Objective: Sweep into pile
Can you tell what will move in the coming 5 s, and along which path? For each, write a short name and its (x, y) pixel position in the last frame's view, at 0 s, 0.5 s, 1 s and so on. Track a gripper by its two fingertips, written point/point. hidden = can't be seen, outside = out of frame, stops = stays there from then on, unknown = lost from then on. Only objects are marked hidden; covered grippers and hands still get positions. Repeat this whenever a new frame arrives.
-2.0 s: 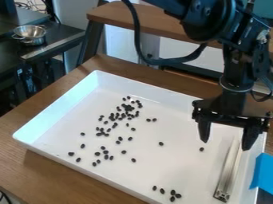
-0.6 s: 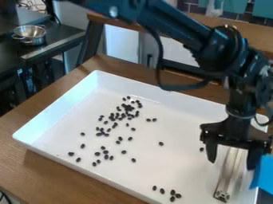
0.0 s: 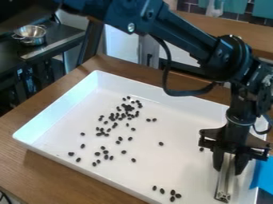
silver metal bar: (227, 170) (183, 157) (139, 144) (93, 128) (73, 117) (102, 117) (156, 138) (194, 172) (204, 192) (191, 190) (142, 167)
black beans: (121, 132) (118, 133) (115, 134) (103, 130) (93, 126) (94, 126) (94, 126) (94, 126) (94, 126) (93, 126) (90, 125)
black robot gripper: (218, 171)/(237, 175) (176, 154)/(194, 160) (134, 138)/(150, 144) (91, 122)/(106, 129) (72, 111)/(87, 117) (97, 110)/(115, 115) (150, 133)/(169, 136) (186, 166)/(206, 169) (194, 182)/(215, 185) (183, 179)/(203, 184) (139, 156)/(156, 164)

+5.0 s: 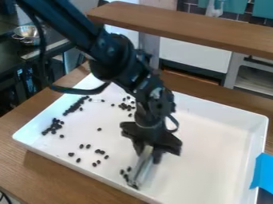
silver metal bar: (142, 167) (112, 147) (116, 141) (119, 135) (123, 129) (126, 123) (130, 117) (133, 111) (112, 105) (93, 103) (103, 123)
black beans: (90, 125) (86, 123) (84, 123) (83, 122) (81, 121) (83, 119) (86, 116) (88, 113) (83, 112) (77, 112) (76, 113)
white tray: (151, 138) (151, 138) (151, 138) (151, 138) (151, 138) (154, 136) (156, 134) stops
black robot gripper: (139, 156)/(156, 164) (113, 136)/(127, 144) (115, 132)/(130, 139) (117, 128)/(133, 133) (119, 124)/(135, 128) (122, 118)/(138, 122) (125, 112)/(140, 116) (128, 106)/(142, 110) (108, 100)/(122, 104) (90, 99)/(104, 104) (101, 116)/(116, 122)

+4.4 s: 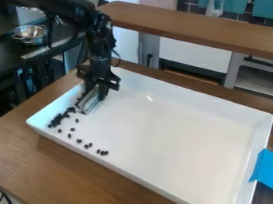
silver metal bar: (90, 100) (101, 119) (111, 138) (117, 148) (108, 148) (84, 138) (60, 129) (86, 133) (153, 127) (198, 136) (215, 155)
black beans: (78, 111) (76, 113) (75, 115) (75, 116) (74, 116) (72, 114) (70, 112) (67, 116) stops
white tray: (158, 132) (157, 133) (156, 134) (155, 134) (155, 134) (155, 134) stops
black robot gripper: (88, 95)/(102, 100) (99, 113)/(113, 118) (110, 131)/(125, 136) (115, 141)/(131, 147) (106, 141)/(122, 147) (83, 132)/(98, 139) (61, 124)/(75, 129) (83, 125)/(99, 130) (146, 122)/(164, 126) (190, 132)/(209, 135) (205, 149)/(227, 156)

